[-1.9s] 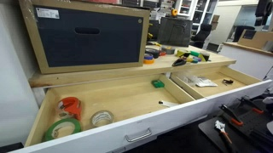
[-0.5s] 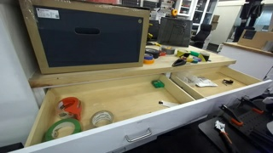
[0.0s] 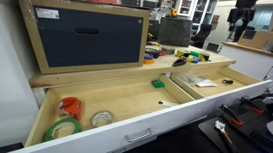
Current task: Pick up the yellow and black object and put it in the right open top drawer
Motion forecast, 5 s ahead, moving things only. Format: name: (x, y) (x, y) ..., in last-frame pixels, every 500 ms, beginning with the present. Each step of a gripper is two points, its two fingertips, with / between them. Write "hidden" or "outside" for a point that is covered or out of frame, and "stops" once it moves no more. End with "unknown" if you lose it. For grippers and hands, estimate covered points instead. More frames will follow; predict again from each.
gripper: (242, 30)/(231, 31) (230, 30)/(217, 30) (217, 33)/(203, 33) (208, 37)/(195, 37) (205, 41)/(192, 41) (205, 41)/(192, 41) (200, 50)/(188, 49) (198, 59)/(186, 57) (201, 61)/(189, 58) (201, 63)/(190, 60) (198, 63)/(190, 61)

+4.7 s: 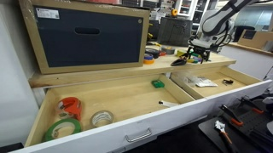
yellow and black clamp: (182, 61) (183, 62) (185, 63) (188, 65) (195, 67) (206, 74) (213, 84) (214, 90) (210, 90) stops
gripper: (201, 63)/(190, 59) (197, 64)/(191, 62) (194, 65)/(191, 64) (195, 64)/(192, 63) (201, 65)/(199, 65) (213, 73)/(210, 72) (223, 82)/(219, 82) (226, 90)/(223, 89) (220, 89)/(217, 89) (219, 88)/(216, 88) (220, 87)/(216, 86)

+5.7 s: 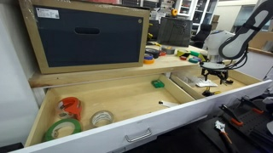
gripper: (220, 83)/(207, 80) (220, 79)/(205, 78) (223, 68)/(209, 71) (221, 58)/(207, 61) (219, 52)/(205, 51) (220, 50)/(205, 48) (218, 51)/(204, 48) (215, 51)/(201, 49) (213, 45)/(199, 45) (223, 37)/(208, 39) (236, 23)/(222, 26)

